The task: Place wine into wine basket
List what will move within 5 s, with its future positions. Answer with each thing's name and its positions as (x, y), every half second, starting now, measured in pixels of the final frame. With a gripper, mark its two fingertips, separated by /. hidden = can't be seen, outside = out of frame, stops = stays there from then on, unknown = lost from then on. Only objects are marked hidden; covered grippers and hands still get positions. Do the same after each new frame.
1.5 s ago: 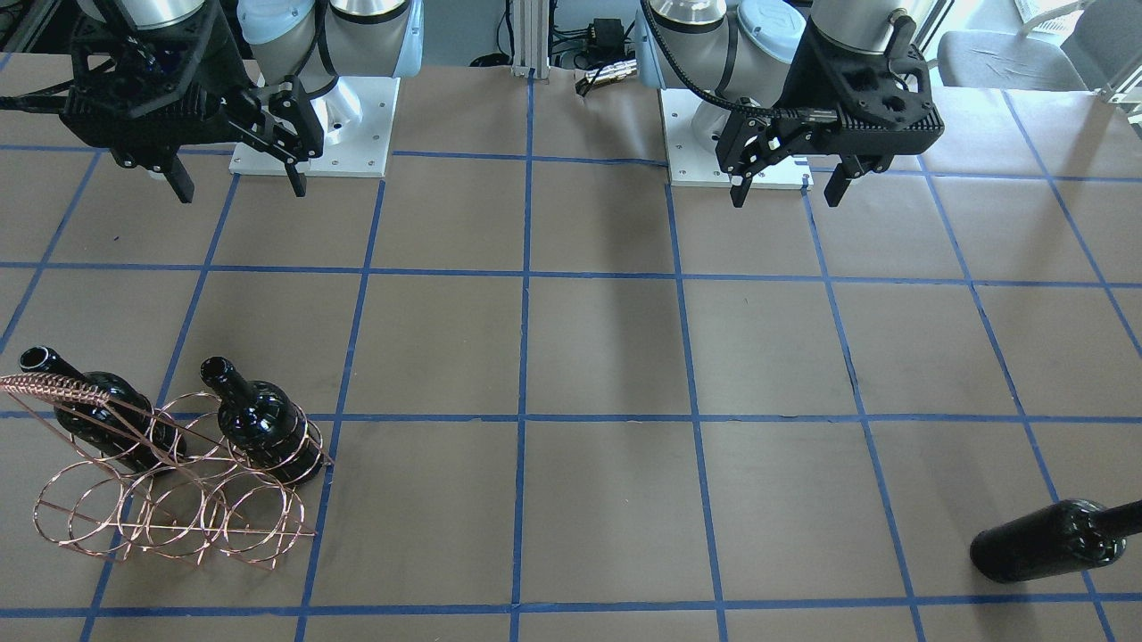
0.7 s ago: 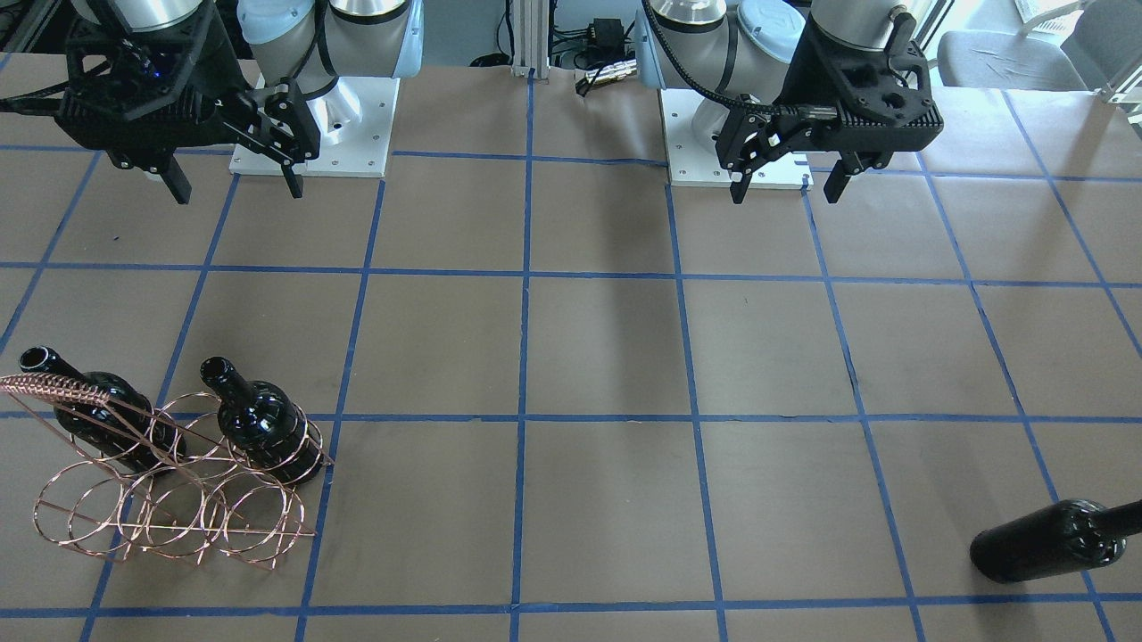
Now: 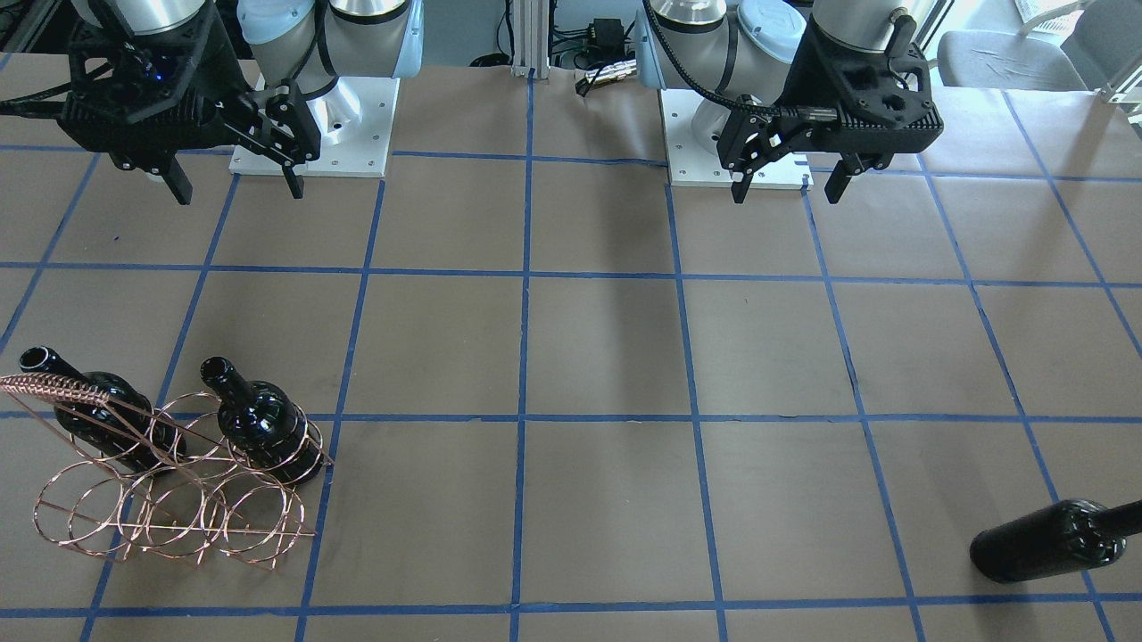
dark wine bottle: (1053, 539) (1053, 539) (1053, 539) (1053, 539) (1053, 539) (1053, 539) (1053, 539) (1052, 538) (1037, 523) (1021, 507) (937, 474)
robot's left gripper: (831, 200)/(746, 199) (918, 240)/(833, 239) (1058, 307)/(972, 310) outside/(1087, 395) outside/(1116, 478) outside/(1102, 521) outside/(1094, 533) outside/(1093, 530) (1131, 526)/(1105, 528) (1128, 505)/(1101, 506) (1026, 460)/(1000, 462)

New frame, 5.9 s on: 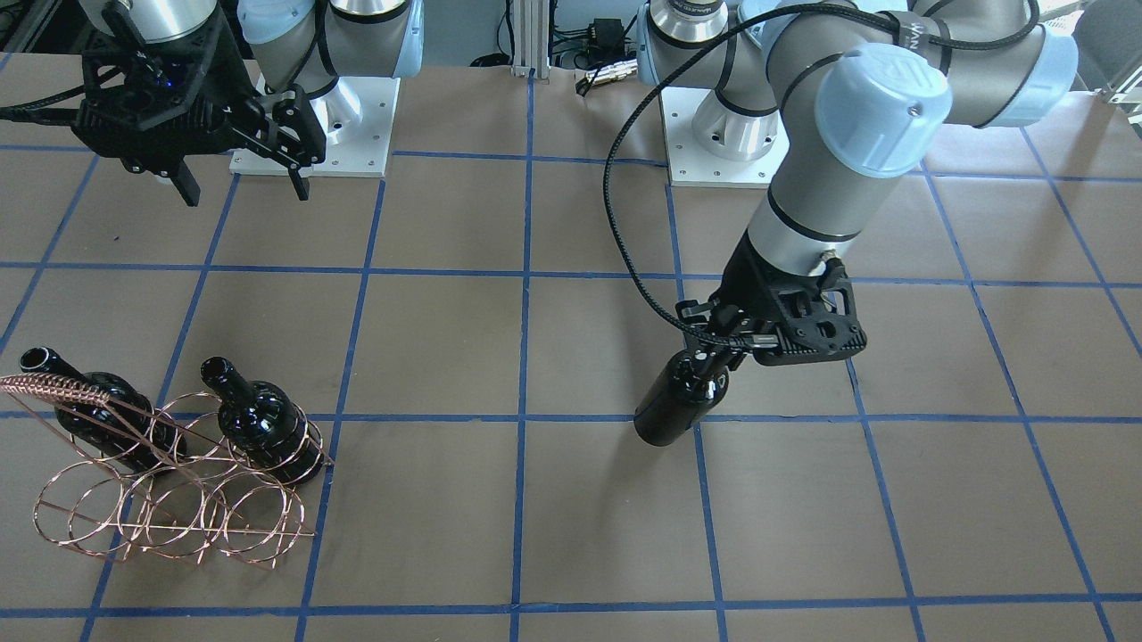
dark wine bottle: (682, 391) (657, 375) (633, 359) (621, 351) stops
robot's left gripper: (727, 364)/(701, 366) (656, 331)/(630, 333) (649, 325)/(623, 326) (650, 323)/(619, 326) (695, 317)/(616, 323) (845, 318)/(759, 329) (1008, 336)/(924, 345) (1030, 346)/(948, 353) (1027, 350)/(945, 355) (1024, 345)/(942, 351) (1034, 328)/(950, 335)
robot's right gripper: (303, 196)/(200, 201) (303, 196)/(200, 201) (303, 197)/(201, 202) (303, 196)/(201, 202) (305, 195)/(203, 200) (353, 201)/(253, 200) (512, 225)/(422, 219) (645, 242)/(564, 236) (664, 272)/(588, 264) (665, 292)/(591, 286) (662, 307)/(587, 302)

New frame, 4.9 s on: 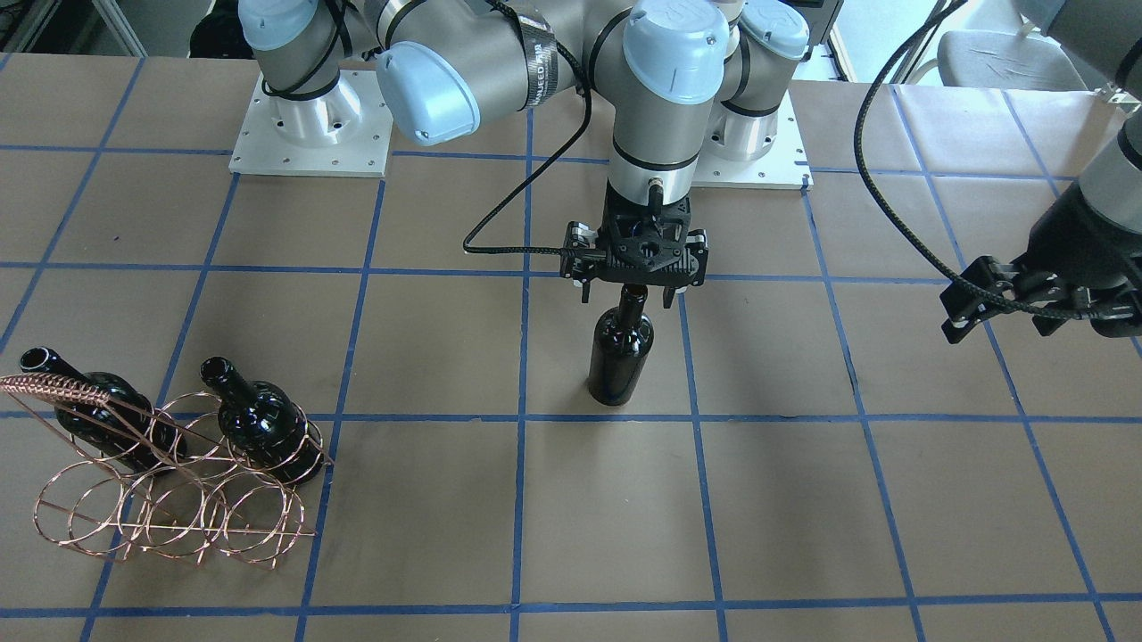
dark wine bottle: (621, 350) (621, 350) (621, 350) (621, 350) (621, 350) (559, 319) (484, 282) (306, 235) (177, 230) (113, 304) (115, 365)
robot's left gripper: (1033, 330)/(950, 337) (1032, 327)/(949, 335) (1044, 317)/(959, 326) (1061, 279)/(974, 288) (1045, 261)/(959, 269) (1028, 253)/(940, 260) (1007, 240)/(921, 246) (918, 232)/(833, 241) (839, 217)/(755, 223) (817, 221)/(735, 226) (812, 219)/(730, 223)
robot's right gripper: (663, 303)/(588, 298) (658, 314)/(584, 309) (652, 318)/(592, 313) (650, 316)/(597, 313) (640, 317)/(609, 315) (632, 317)/(606, 315) (522, 256)/(492, 252) (296, 181)/(260, 175) (156, 164)/(115, 160) (72, 244)/(30, 242) (69, 313)/(27, 312)

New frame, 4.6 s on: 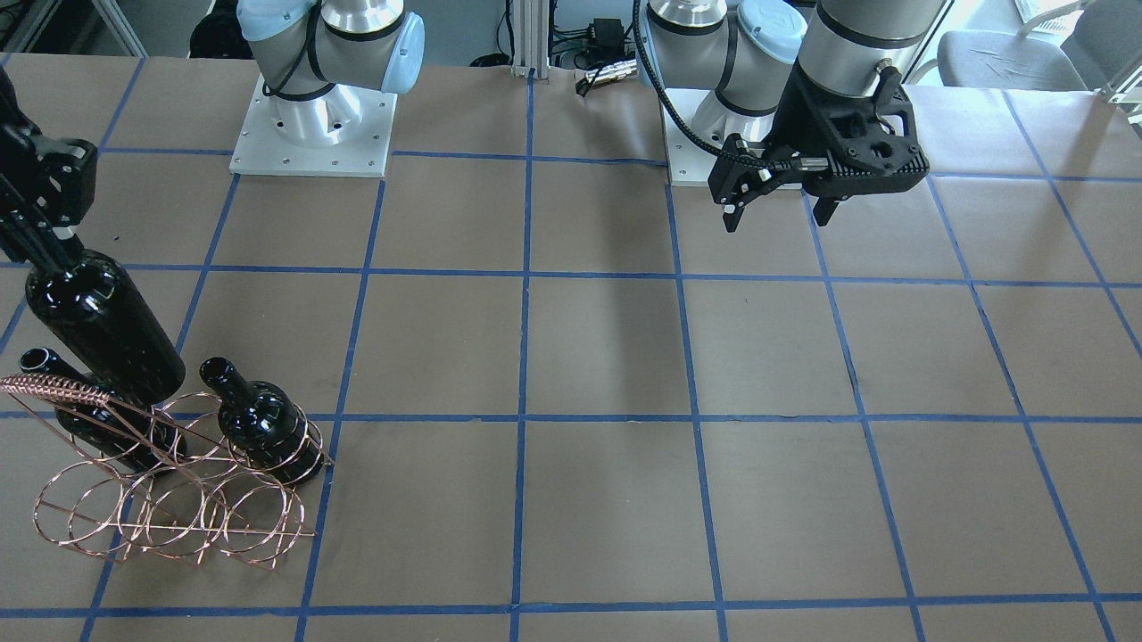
dark wine bottle: (100, 319) (119, 377) (125, 382) (129, 380) (135, 384) (142, 389) (149, 395) (159, 403) (169, 411) (175, 416) (176, 416)
robot's right gripper: (67, 262)/(24, 260) (75, 323)/(33, 322) (79, 336)/(39, 337) (85, 335)/(46, 335) (94, 344)/(56, 346) (99, 355)/(62, 357) (107, 358)/(70, 359) (127, 368)/(92, 369) (140, 385)/(107, 387) (157, 391)/(126, 392) (162, 394)/(117, 395)

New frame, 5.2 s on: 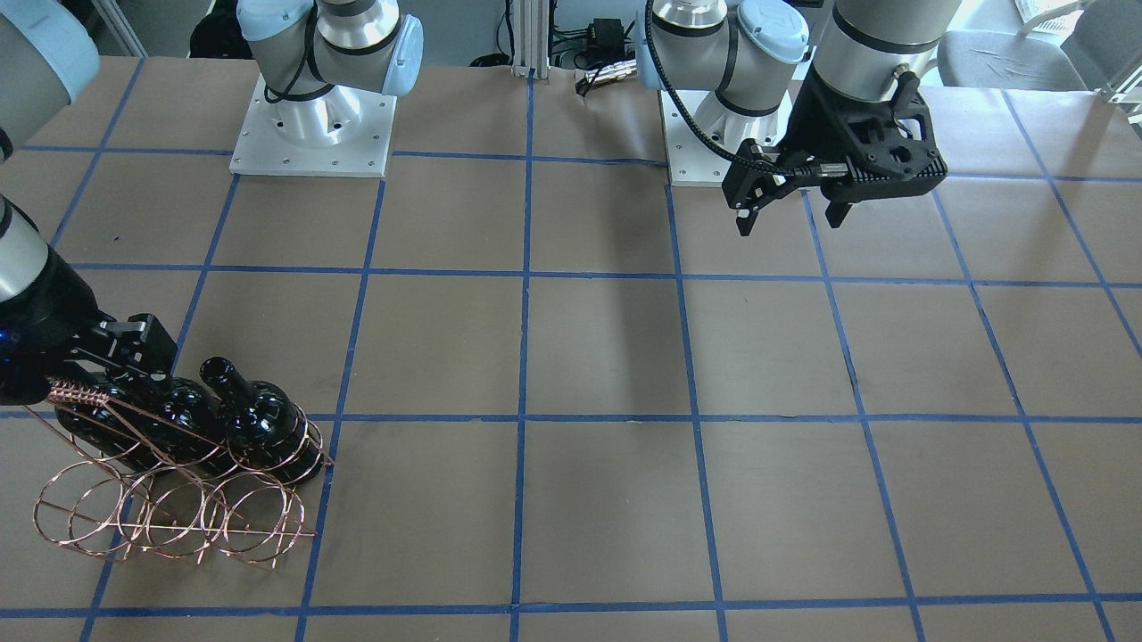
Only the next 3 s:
robot's left gripper: (826, 222)/(745, 229) (847, 215)/(766, 225) (851, 210)/(769, 219) (841, 212)/(759, 219) stops
robot's right gripper: (160, 389)/(94, 390) (220, 309)/(119, 304) (342, 256)/(244, 244) (327, 256)/(228, 245) (311, 235)/(210, 222) stops

